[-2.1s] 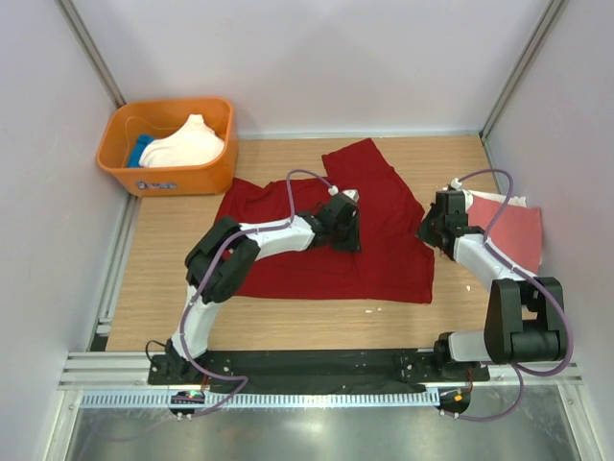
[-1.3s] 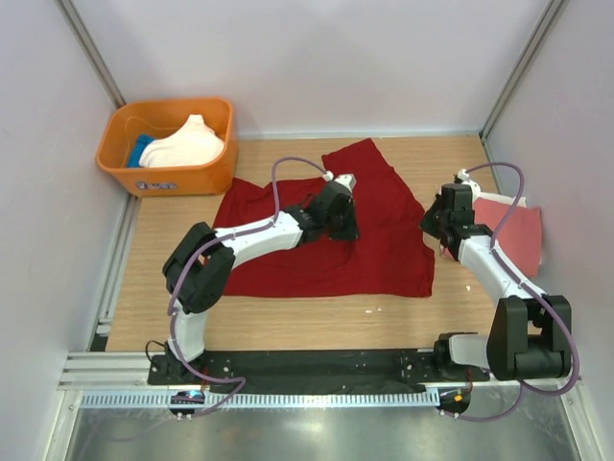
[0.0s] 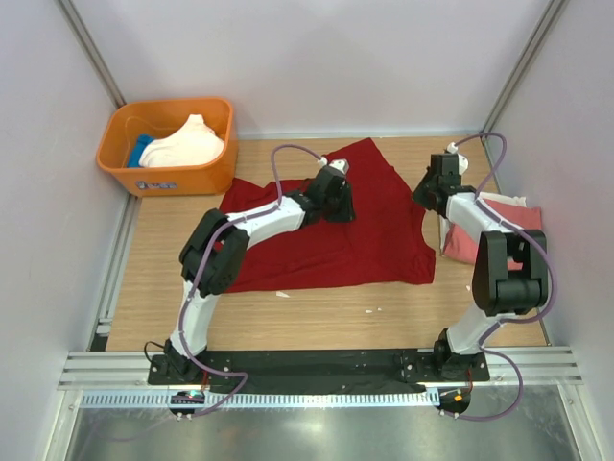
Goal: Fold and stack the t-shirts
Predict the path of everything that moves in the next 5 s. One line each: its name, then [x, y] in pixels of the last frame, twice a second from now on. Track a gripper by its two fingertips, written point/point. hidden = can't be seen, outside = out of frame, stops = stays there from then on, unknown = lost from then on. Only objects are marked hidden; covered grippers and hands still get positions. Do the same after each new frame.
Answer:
robot's left gripper: [348, 216]/[355, 216] [288, 215]/[305, 213] [229, 258]/[249, 250] [208, 275]/[228, 261] [203, 283]/[220, 268] [206, 293]/[220, 277] [213, 299]/[223, 288] [210, 293]/[211, 293] [191, 311]/[212, 283] [211, 262]/[233, 249] [223, 257]/[239, 251]
robot's right gripper: [415, 197]/[418, 200] [387, 202]/[398, 207] [396, 247]/[411, 254] [417, 276]/[427, 284] [427, 275]/[432, 279] [445, 278]/[445, 278] [442, 286]/[442, 286] [445, 292]/[445, 292] [449, 273]/[457, 284] [370, 241]/[377, 243] [351, 224]/[357, 225]

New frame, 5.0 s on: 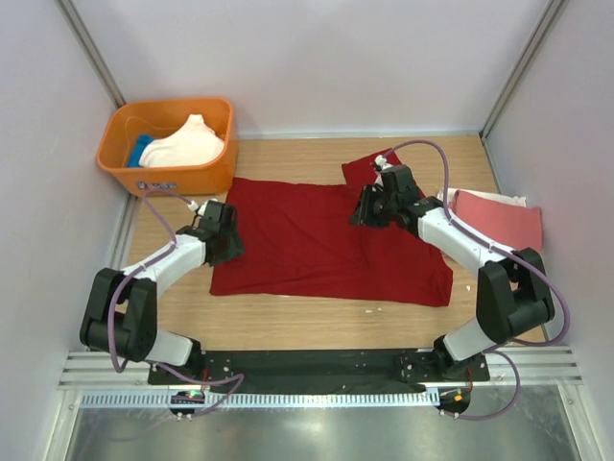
robot's left gripper: [223, 259]/[239, 252] [226, 259]/[227, 259] [220, 248]/[220, 248] [210, 249]/[220, 243] [218, 227]/[245, 216] [233, 204]/[262, 195] [237, 187]/[266, 184] [239, 179]/[266, 181] [249, 179]/[271, 182] [265, 187]/[272, 186] [281, 197]/[293, 195]
robot's right gripper: [350, 222]/[356, 222] [350, 222]/[356, 223] [352, 222]/[358, 223] [353, 224]/[359, 224] [375, 189]/[386, 193] [384, 150]/[402, 155] [391, 158]/[392, 159] [392, 159]/[392, 159] [392, 159]/[392, 159] [398, 168]/[398, 168] [411, 162]/[411, 162]

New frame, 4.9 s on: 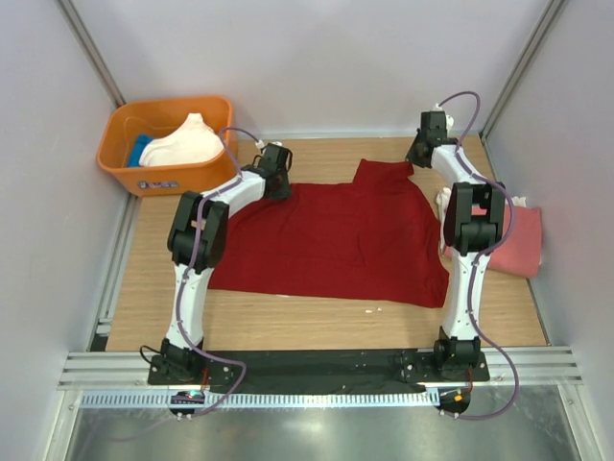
dark red t-shirt: [336, 239] [336, 239] [336, 239] [336, 239] [336, 240] [334, 239] [333, 242] [331, 247] [331, 252] [330, 257] [330, 261]
robot's left gripper: [282, 197]/[287, 196] [265, 196]/[283, 193] [255, 177]/[275, 173] [250, 189]/[266, 186] [259, 190]/[261, 190] [249, 183]/[251, 183] [247, 192]/[249, 192] [241, 193]/[243, 193] [237, 200]/[238, 200] [238, 209]/[240, 209] [240, 234]/[244, 233]
robot's right gripper: [411, 162]/[411, 162] [409, 163]/[409, 163] [408, 163]/[408, 163] [407, 163]/[407, 163] [406, 163]/[406, 163] [408, 166]/[408, 166] [416, 174]/[416, 174] [428, 187]/[428, 187] [432, 201]/[432, 201] [433, 216]/[433, 216] [435, 248]/[435, 248]

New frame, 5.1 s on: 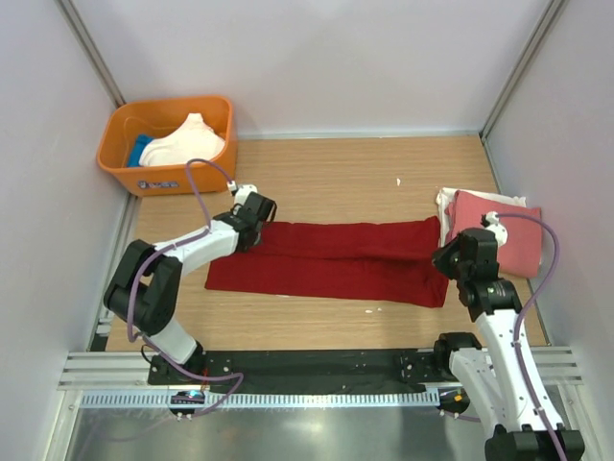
robot's left gripper: [240, 238]/[246, 238] [222, 246]/[249, 240] [212, 233]/[240, 225] [222, 239]/[228, 237] [216, 238]/[219, 237] [213, 233]/[217, 232] [210, 235]/[213, 234] [207, 226]/[227, 222] [236, 261]/[236, 261] [232, 231]/[258, 230] [319, 218]/[341, 223]
robot's right gripper: [435, 253]/[437, 254] [422, 242]/[433, 252] [371, 240]/[385, 245] [380, 241]/[393, 244] [377, 248]/[377, 248] [370, 291]/[374, 291] [358, 273]/[382, 277] [393, 252]/[413, 261] [389, 250]/[409, 259] [398, 262]/[414, 272] [401, 256]/[415, 263]

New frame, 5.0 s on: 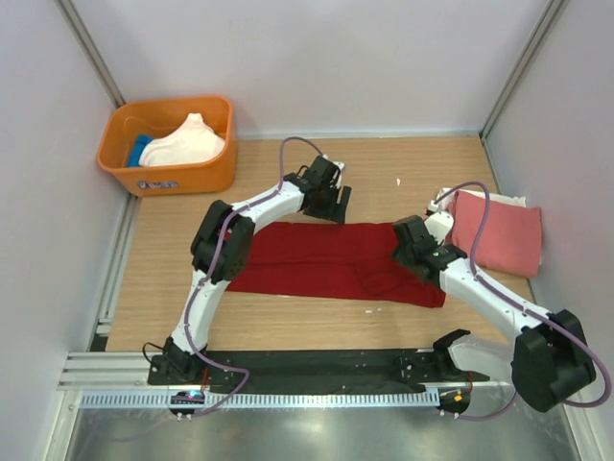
dark red t-shirt: [330, 261] [330, 261] [330, 261] [330, 260] [322, 247] [298, 234] [293, 230] [292, 230] [289, 230] stops
robot's left gripper: [324, 218]/[345, 222] [369, 215]/[384, 221] [375, 227]/[384, 231] [376, 232]/[376, 232] [357, 208]/[357, 208] [323, 190]/[323, 190] [322, 190]/[322, 190] [321, 189]/[321, 189] [315, 186]/[316, 186] [310, 184]/[310, 184] [310, 184]/[310, 184]
robot's right gripper: [400, 253]/[414, 260] [404, 244]/[417, 251] [397, 244]/[406, 249] [392, 246]/[401, 251] [393, 253]/[402, 258] [387, 243]/[399, 248] [359, 236]/[366, 238] [356, 239]/[356, 239] [354, 246]/[354, 246] [350, 236]/[359, 239] [347, 231]/[354, 234]

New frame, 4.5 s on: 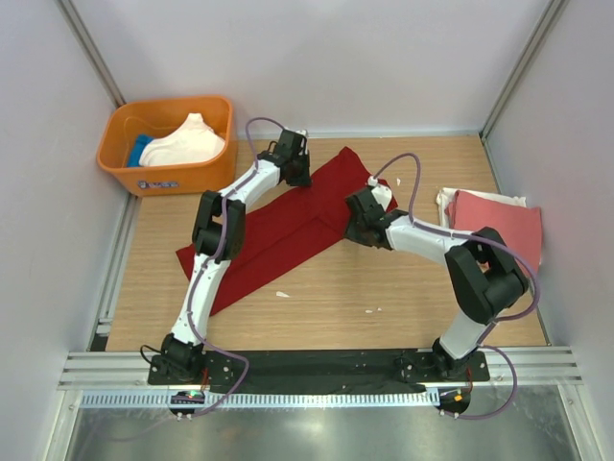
dark red t-shirt: [285, 230] [285, 230] [285, 230] [281, 230] [266, 227] [266, 227] [266, 227] [266, 227] [274, 231] [310, 253] [318, 258]
robot's left gripper: [310, 184]/[310, 184] [310, 184]/[310, 184] [310, 184]/[310, 184] [305, 183]/[305, 183] [264, 176]/[279, 172] [264, 156]/[289, 152] [270, 175]/[293, 173] [263, 178]/[287, 178] [256, 167]/[280, 166] [271, 184]/[294, 182] [275, 189]/[289, 187]
robot's right gripper: [349, 234]/[359, 237] [347, 231]/[353, 234] [351, 231]/[351, 231] [344, 242]/[359, 246] [341, 234]/[360, 241] [288, 265]/[305, 270] [238, 295]/[257, 302] [240, 291]/[248, 294] [269, 295]/[269, 295] [347, 320]/[347, 320] [362, 323]/[362, 323]

